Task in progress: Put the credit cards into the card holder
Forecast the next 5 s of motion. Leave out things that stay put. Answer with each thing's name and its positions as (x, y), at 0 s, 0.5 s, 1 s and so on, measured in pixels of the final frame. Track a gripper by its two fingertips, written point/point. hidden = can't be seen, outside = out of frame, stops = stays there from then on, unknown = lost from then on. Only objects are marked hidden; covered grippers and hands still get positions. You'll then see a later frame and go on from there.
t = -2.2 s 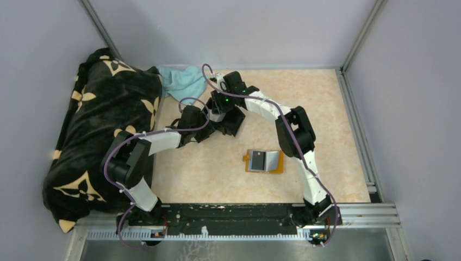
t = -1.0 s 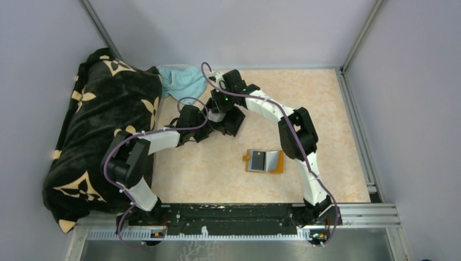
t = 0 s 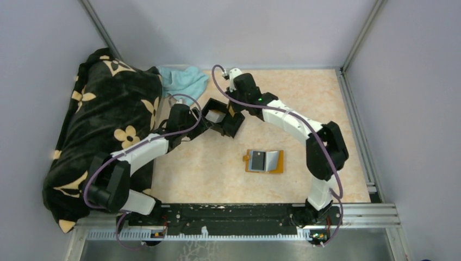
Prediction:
gold credit card with black stripe: (230, 110) (234, 128) (237, 147) (239, 161) (240, 161) (251, 160) (254, 157) (251, 151) (249, 152) stops
robot's left gripper: (203, 130)/(212, 124) (217, 127)/(224, 127) (230, 144)/(233, 148) (235, 155)/(236, 158) (238, 161)/(238, 161) (249, 162)/(249, 162) (255, 155)/(255, 155) (251, 153)/(251, 153) (248, 154)/(248, 154) stops
robot's right gripper: (231, 104)/(232, 104) (244, 120)/(245, 120) (246, 151)/(246, 151) (244, 153)/(244, 153) (244, 152)/(245, 151) (262, 145)/(268, 144) (271, 156)/(274, 156) (270, 162)/(270, 162) stops

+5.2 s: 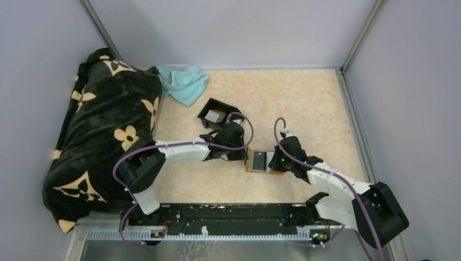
gold credit card with black stripe: (248, 156) (247, 158) (247, 160) (250, 159) (253, 158) (257, 157) (261, 159) (265, 161) stops
robot's left gripper: (248, 158)/(248, 158) (246, 161)/(246, 161) (247, 162)/(247, 162) (247, 163)/(247, 163) (250, 160)/(250, 160) (257, 158)/(257, 158) (261, 161)/(261, 161) stops
robot's right gripper: (269, 164)/(270, 164) (270, 165)/(270, 165) (270, 165)/(270, 165) (270, 165)/(270, 165) (270, 165)/(270, 165) (271, 164)/(271, 164) (274, 163)/(275, 163) (282, 163)/(283, 163) (286, 158)/(288, 158) (283, 159)/(285, 159) (282, 159)/(283, 160)

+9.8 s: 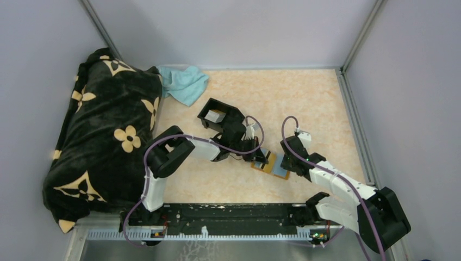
robot's right gripper: (284, 163)/(287, 163) (284, 162)/(287, 163) (284, 162)/(287, 163) (284, 162)/(287, 163) (284, 162)/(287, 163) (284, 162)/(287, 163) (283, 161)/(286, 162) (288, 163)/(292, 164) (295, 161)/(297, 163) stops

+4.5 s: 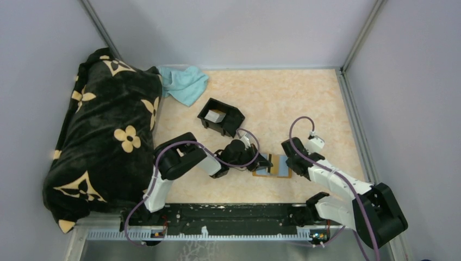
orange card holder with clear sleeves: (272, 166) (272, 167) (272, 169) (267, 169) (263, 169) (258, 169) (253, 168) stops
robot's left gripper: (272, 165)/(272, 165) (276, 166)/(276, 166) (273, 169)/(279, 166) (267, 169)/(278, 166) (263, 168)/(277, 167) (260, 167)/(275, 168) (253, 168)/(270, 171) (250, 165)/(267, 170) (255, 166)/(270, 170) stops
robot's right gripper: (293, 162)/(295, 163) (292, 161)/(293, 162) (290, 160)/(291, 161) (287, 160)/(288, 161) (286, 160)/(287, 161) (284, 160)/(285, 160) (283, 160)/(284, 160) (277, 164)/(278, 165) stops

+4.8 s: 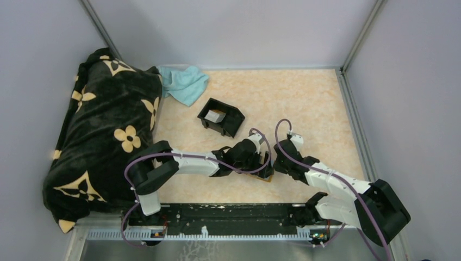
orange card holder with clear sleeves: (255, 167) (250, 169) (246, 171) (243, 172) (243, 172) (244, 173) stops
robot's left gripper: (258, 168)/(273, 174) (250, 169)/(268, 173) (242, 170)/(261, 175) (242, 171)/(260, 179) (242, 171)/(259, 178) (245, 174)/(261, 182) (248, 176)/(263, 183) (228, 127)/(246, 123) (199, 132)/(212, 122) (199, 134)/(210, 123) (201, 138)/(210, 128)
robot's right gripper: (274, 164)/(275, 165) (271, 164)/(272, 164) (266, 165)/(267, 165) (265, 165)/(266, 165) (265, 165)/(266, 165) (264, 164)/(265, 165) (265, 164)/(266, 164) (256, 140)/(261, 140) (224, 109)/(231, 107) (211, 109)/(216, 107) (211, 112)/(216, 110)

